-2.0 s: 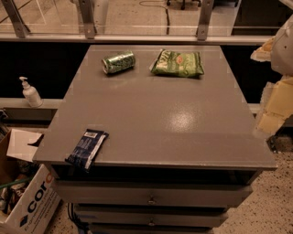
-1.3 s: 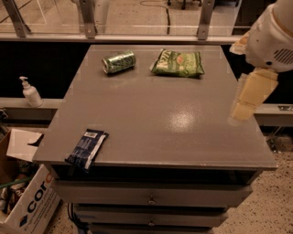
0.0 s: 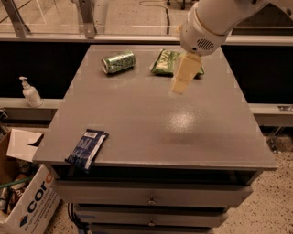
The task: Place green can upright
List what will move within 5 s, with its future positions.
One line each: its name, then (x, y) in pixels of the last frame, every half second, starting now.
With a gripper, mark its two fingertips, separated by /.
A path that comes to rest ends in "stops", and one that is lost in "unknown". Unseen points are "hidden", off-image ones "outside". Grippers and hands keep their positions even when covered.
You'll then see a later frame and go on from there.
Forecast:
robot gripper: (174, 95)/(175, 34) (171, 93)/(171, 32) (156, 91)/(157, 35) (142, 89)/(144, 37) (131, 86)/(132, 40) (128, 84)/(128, 42) (125, 82)/(125, 43) (122, 81)/(122, 44) (119, 80)/(118, 44) (119, 82)/(116, 46) (118, 83)/(114, 48)

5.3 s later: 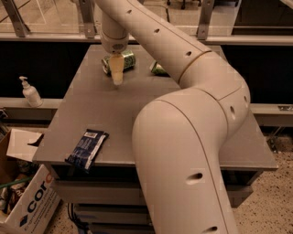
green soda can: (119, 62) (119, 62) (119, 62) (121, 63) (124, 64) (126, 62) (127, 60) (127, 56) (129, 54) (132, 58) (134, 65)
robot gripper: (118, 84)/(113, 49) (118, 84)/(112, 49) (118, 83)/(112, 50) (115, 78)/(111, 56) (115, 75)/(111, 58) (117, 74)/(113, 57) (117, 69)/(114, 52) (116, 63)/(113, 47) (117, 57)/(114, 42) (120, 56)/(117, 43) (123, 60)/(121, 48)

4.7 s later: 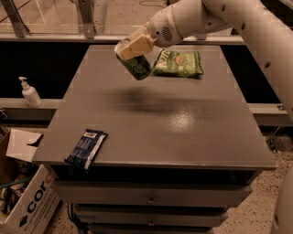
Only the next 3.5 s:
green soda can: (133, 59) (135, 68) (137, 78) (139, 84) (141, 85) (140, 86) (141, 85) (142, 83)
robot gripper: (121, 56)/(119, 43) (125, 62)/(123, 51) (128, 69)/(127, 59) (132, 74)/(131, 65) (134, 77)/(133, 67) (133, 77)/(132, 68) (135, 78)/(134, 67) (141, 84)/(145, 66)

